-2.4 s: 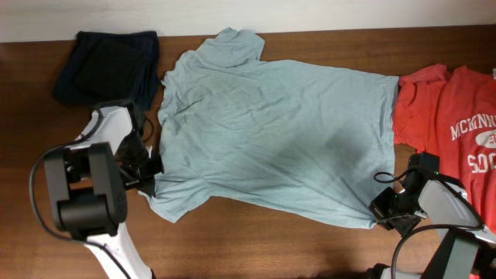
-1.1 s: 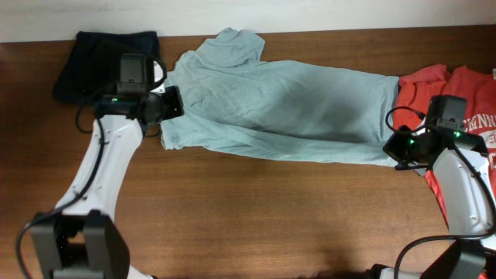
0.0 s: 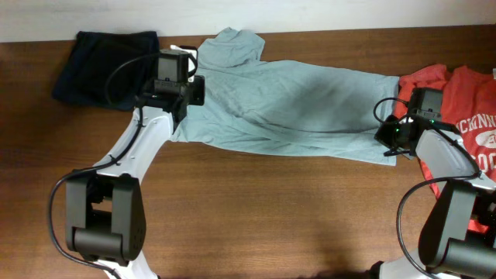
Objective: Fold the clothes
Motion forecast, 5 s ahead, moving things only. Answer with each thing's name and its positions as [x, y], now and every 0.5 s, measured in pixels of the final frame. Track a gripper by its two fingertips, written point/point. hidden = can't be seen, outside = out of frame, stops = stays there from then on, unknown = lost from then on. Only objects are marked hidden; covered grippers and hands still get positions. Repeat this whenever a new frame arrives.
robot's left gripper: [188, 81]/[188, 81] [183, 92]/[183, 92] [172, 82]/[172, 82] [164, 78]/[184, 79] [179, 72]/[181, 72] [188, 116]/[188, 116] [175, 123]/[175, 123] [164, 118]/[164, 118] [172, 108]/[172, 108] [188, 114]/[188, 114] [185, 121]/[185, 121]
robot's right gripper: [387, 138]/[387, 138] [392, 139]/[392, 139] [394, 137]/[394, 137] [380, 124]/[407, 141] [376, 105]/[390, 109] [340, 126]/[341, 126] [362, 150]/[363, 150] [367, 160]/[367, 160] [364, 159]/[364, 159] [358, 146]/[358, 146] [356, 144]/[356, 144]

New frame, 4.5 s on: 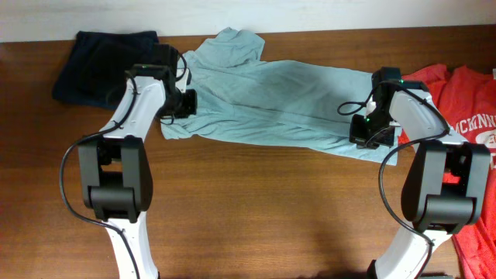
light blue t-shirt: [276, 103] [276, 103] [273, 105] [268, 108] [264, 111] [259, 114] stops
robot's left gripper: [188, 114]/[188, 114] [185, 121]/[185, 121] [172, 136]/[172, 136] [158, 156]/[158, 156] [166, 129]/[166, 129] [175, 121]/[175, 121] [175, 119]/[175, 119] [172, 119]/[178, 119] [158, 121]/[192, 117] stops
robot's right gripper: [358, 146]/[358, 146] [356, 144]/[356, 144] [356, 162]/[356, 162] [356, 175]/[357, 175] [366, 147]/[366, 147] [367, 143]/[367, 143] [372, 159]/[372, 159] [379, 144]/[380, 144] [404, 98]/[405, 98] [391, 119]/[392, 119] [426, 129]/[426, 129]

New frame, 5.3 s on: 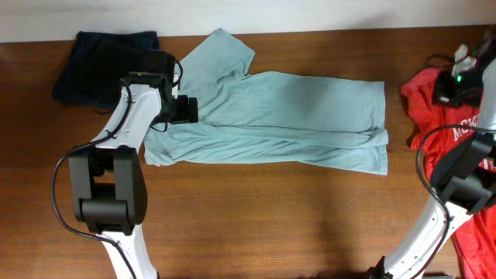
robot's right gripper: [432, 101]/[432, 101] [306, 95]/[306, 95] [255, 154]/[255, 153] [250, 146]/[250, 146] [253, 133]/[253, 133] [277, 103]/[277, 102] [296, 135]/[296, 135] [304, 145]/[304, 144] [301, 139]/[301, 139] [313, 121]/[313, 121] [309, 130]/[309, 130]

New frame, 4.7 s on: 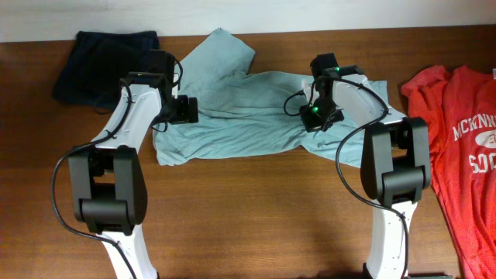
light blue t-shirt: [264, 113] [264, 114] [264, 114] [264, 115] [264, 115] [260, 118] stops
robot's right gripper: [311, 129]/[311, 129] [308, 137]/[309, 137] [305, 125]/[305, 125] [261, 139]/[261, 139] [257, 142]/[257, 142] [239, 153]/[239, 153] [260, 131]/[260, 131] [356, 87]/[356, 87] [369, 92]/[369, 92] [371, 100]/[371, 100] [379, 102]/[379, 102]

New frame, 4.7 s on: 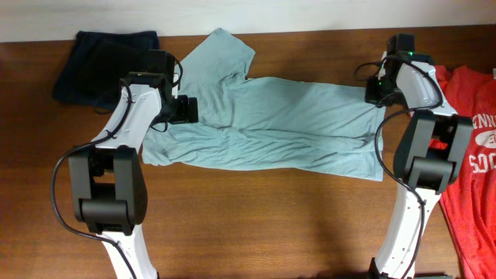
robot's right gripper: [377, 102]/[377, 102] [382, 98]/[383, 98] [395, 99]/[395, 99] [401, 118]/[401, 118] [361, 140]/[379, 140] [334, 141]/[343, 132] [329, 152]/[335, 144] [327, 155]/[333, 147] [329, 151]/[331, 147] [333, 135]/[333, 135] [332, 120]/[332, 120]

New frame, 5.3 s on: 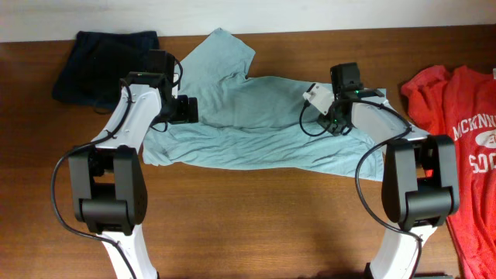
robot's left gripper: [158, 121]/[192, 117] [158, 121]/[192, 117] [158, 121]/[192, 117] [158, 121]/[192, 117] [158, 121]/[192, 117] [158, 121]/[192, 117] [152, 136]/[188, 134] [143, 140]/[179, 141] [170, 120]/[189, 121] [184, 128]/[187, 130] [186, 125]/[194, 133]
robot's right gripper: [329, 119]/[333, 113] [347, 108]/[362, 101] [366, 153]/[367, 153] [364, 140]/[364, 140] [371, 104]/[377, 104] [311, 89]/[318, 85] [313, 102]/[335, 94] [360, 101]/[396, 99] stops

